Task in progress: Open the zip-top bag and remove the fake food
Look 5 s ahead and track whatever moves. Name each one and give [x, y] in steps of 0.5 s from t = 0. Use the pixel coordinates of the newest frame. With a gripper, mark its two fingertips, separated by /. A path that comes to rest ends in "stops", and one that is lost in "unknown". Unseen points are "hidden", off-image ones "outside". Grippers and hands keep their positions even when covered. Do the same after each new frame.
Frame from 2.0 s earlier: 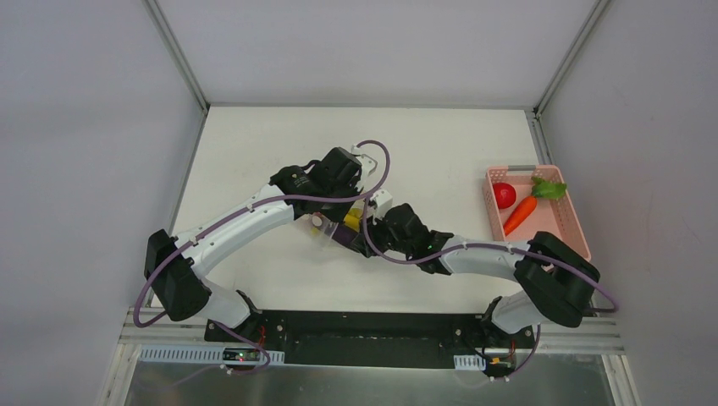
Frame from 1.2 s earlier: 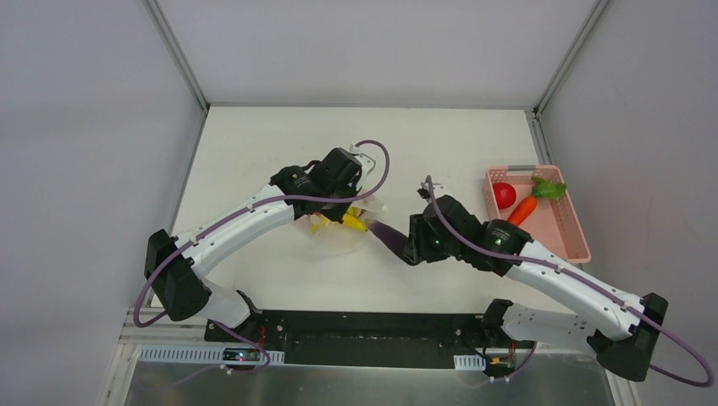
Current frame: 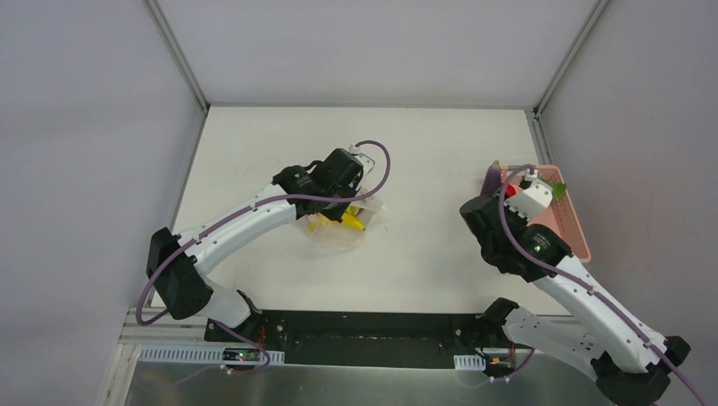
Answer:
clear zip-top bag with white dots: [342, 222] [342, 222] [342, 222] [342, 222] [342, 222] [342, 222] [341, 221] [339, 218] [335, 213] [331, 208] [330, 205]
purple toy eggplant: [491, 188] hidden hidden [530, 233] stops
robot's right gripper: [485, 211]/[497, 218] [522, 214]/[531, 223] [524, 227]/[533, 237] [514, 218]/[532, 238] [475, 203]/[495, 218] [400, 218]/[421, 213] [361, 245]/[373, 234] [350, 235]/[359, 225] [346, 226]/[354, 219] [353, 230]/[362, 221] [345, 230]/[352, 221]

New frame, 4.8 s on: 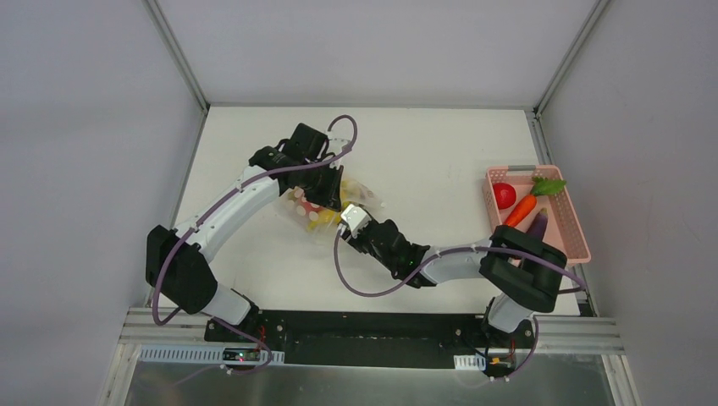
single yellow toy banana: [333, 218] [334, 218] [334, 217] [333, 216] [330, 216] [329, 216] [339, 222] [358, 230] [391, 230] [461, 199] hidden
robot's right gripper: [346, 229]/[354, 220] [349, 228]/[356, 219] [353, 230]/[353, 230] [351, 227]/[356, 221] [353, 225]/[362, 214] [349, 226]/[352, 222] [361, 230]/[365, 226] [380, 238]/[385, 234] [410, 243]/[416, 241] [468, 219]/[474, 221] [527, 207]/[531, 212]

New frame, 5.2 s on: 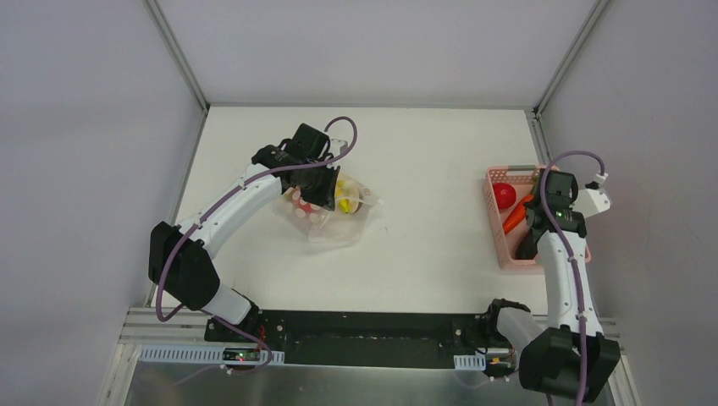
clear zip-top bag with white dots: [330, 211] [330, 211] [330, 211] [329, 210] [328, 210] [327, 210] [325, 209] [323, 209] [321, 209] [316, 213] [313, 215]
yellow toy banana bunch: [326, 196] [326, 196] [326, 196] [326, 196] [326, 196] [326, 196] [323, 197] [320, 198] [316, 199] [311, 203] [304, 207]
round red toy fruit: [306, 204] [306, 204] [306, 204] [307, 204] [307, 204] [307, 205] [308, 207] [308, 210] [308, 213] [302, 216] [297, 218]
robot's left gripper: [334, 207]/[335, 207] [334, 207]/[335, 207] [335, 207]/[335, 208] [336, 209]/[337, 209] [336, 208]/[337, 209] [339, 209]/[339, 209] [344, 210]/[344, 210] [349, 207]/[350, 207] [350, 208]/[351, 208] [353, 212]/[354, 212] [346, 214]/[346, 214]
robot's right gripper: [541, 214]/[544, 220] [541, 234]/[543, 240] [532, 217]/[540, 236] [457, 195]/[473, 205] [371, 217]/[389, 212] [350, 222]/[366, 216] [353, 202]/[366, 200] [356, 193]/[369, 193] [349, 190]/[362, 189] [343, 188]/[348, 188] [347, 196]/[352, 195]

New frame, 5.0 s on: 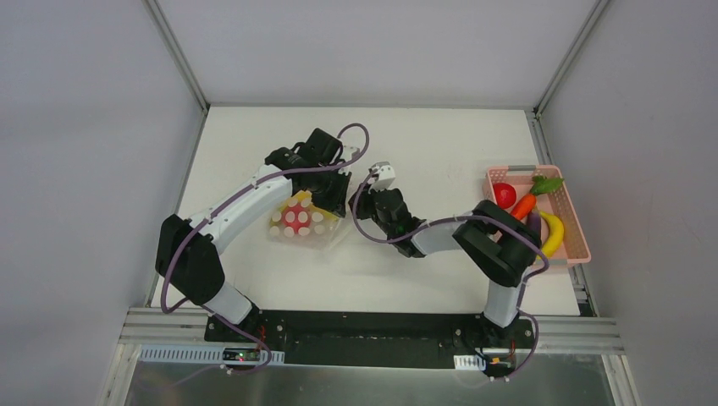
round brown toy fruit with pale cut face: hidden [359, 215] [396, 222] [450, 206] [504, 189] [523, 182] stops
robot's right gripper: [347, 196]/[352, 195] [355, 210]/[360, 209] [406, 215]/[412, 214] [511, 192]/[517, 196] [539, 198]/[544, 202] [530, 186]/[535, 190] [523, 177]/[538, 192] [480, 158]/[498, 173] [386, 189]/[405, 193] [337, 223]/[354, 216] [327, 220]/[344, 209]

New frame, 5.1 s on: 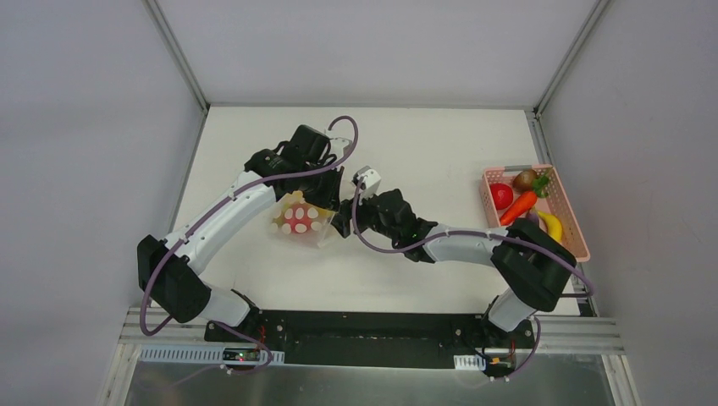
yellow toy banana bunch: [306, 207] [306, 207] [307, 206] [314, 209] [327, 209] [342, 204] [347, 201] [352, 198] [387, 191] [435, 178] [488, 173]
round red toy fruit: [298, 218] [298, 218] [299, 218] [307, 223] [322, 227] [337, 225] [319, 219] [301, 213] [295, 211] stops
robot's left gripper: [340, 208]/[341, 208] [338, 204]/[338, 204] [343, 208]/[344, 208] [336, 204]/[337, 204] [334, 202]/[334, 203] stops
robot's right gripper: [328, 218]/[345, 207] [326, 218]/[340, 209] [330, 210]/[332, 209] [345, 210]/[345, 210] [352, 214]/[353, 213] [364, 214]/[366, 213] [365, 209]/[367, 208] [376, 210]/[377, 209] [398, 220]/[400, 220] [440, 206]/[442, 206] [499, 198]/[500, 199]

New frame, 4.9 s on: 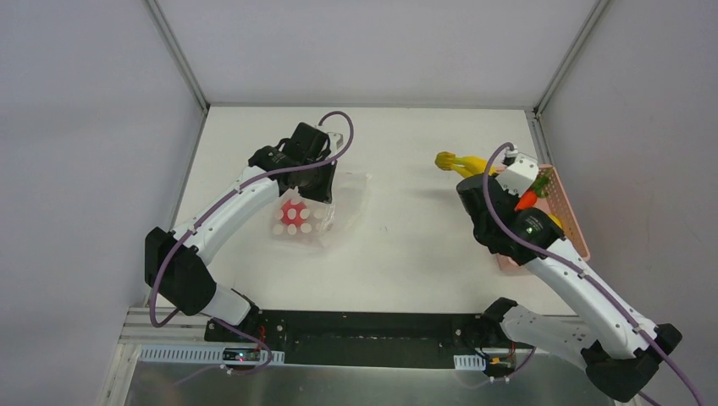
clear zip-top bag with white dots: [320, 211] [320, 211] [320, 211] [320, 211] [320, 211] [320, 211] [320, 211] [319, 216] [321, 248] stops
yellow toy banana bunch: [470, 168] [538, 186] [543, 204] stops
round red toy fruit: [294, 213] [294, 213] [294, 213] [294, 213] [294, 213] [294, 213] [296, 213] [298, 217] [297, 250] stops
robot's left gripper: [330, 199]/[331, 199] [331, 199]/[332, 199] [332, 199]/[332, 199] [332, 199]/[332, 199] [332, 199]/[332, 199] [334, 200]/[334, 201] [335, 201]/[336, 201] [339, 202]/[339, 202] [339, 200]/[340, 201] [300, 195]/[322, 198] [278, 248]/[288, 246]
robot's right gripper: [486, 197]/[488, 198] [543, 212]/[544, 213] [533, 214]/[539, 227] [516, 196]/[535, 226] [458, 178]/[482, 195] [369, 198]/[390, 201] [341, 205]/[357, 206] [326, 203]/[337, 203] [314, 214]/[324, 214] [319, 225]/[330, 225] [319, 232]/[331, 231]

